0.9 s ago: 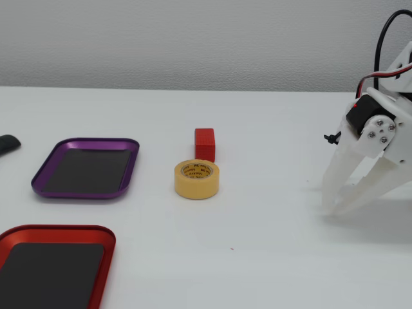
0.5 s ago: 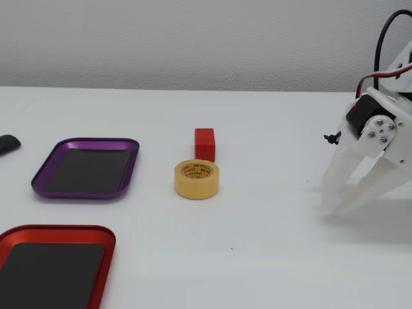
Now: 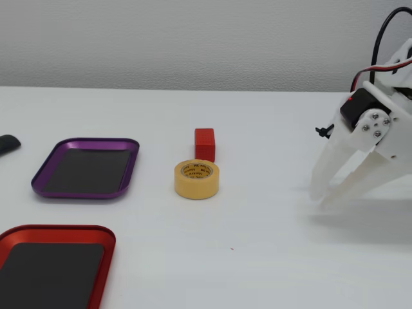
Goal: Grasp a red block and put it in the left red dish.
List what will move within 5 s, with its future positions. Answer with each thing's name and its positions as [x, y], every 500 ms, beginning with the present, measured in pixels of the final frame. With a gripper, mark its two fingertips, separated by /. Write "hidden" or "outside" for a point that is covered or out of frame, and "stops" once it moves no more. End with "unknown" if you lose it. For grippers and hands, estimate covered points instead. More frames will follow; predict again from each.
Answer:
red block: [205, 145] [205, 145] [205, 145] [205, 145] [205, 145] [205, 145] [210, 144] [215, 142] [221, 141] [184, 158] [146, 175]
white robot gripper: [314, 199]/[321, 207] [298, 164]/[305, 172] [224, 131]/[268, 141] [188, 123]/[238, 128] [181, 115]/[229, 122] [185, 127]/[238, 133] [192, 136]/[236, 141] [200, 144]/[234, 148] [207, 153]/[232, 155] [165, 172]/[195, 177] [123, 190]/[158, 199]

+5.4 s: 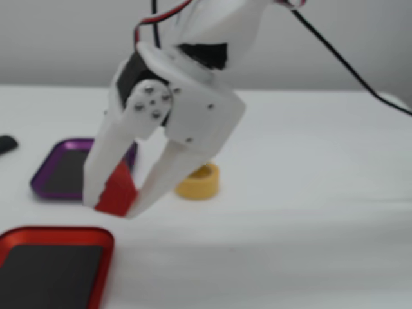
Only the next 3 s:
red block: [117, 189] [96, 211] [76, 233] [54, 262] [40, 282] stops
white robot gripper: [89, 205]/[129, 217] [68, 230]/[109, 240] [46, 255]/[90, 264] [52, 268]/[105, 273] [78, 207]/[150, 214] [150, 17]/[233, 52] [272, 81]/[325, 107]

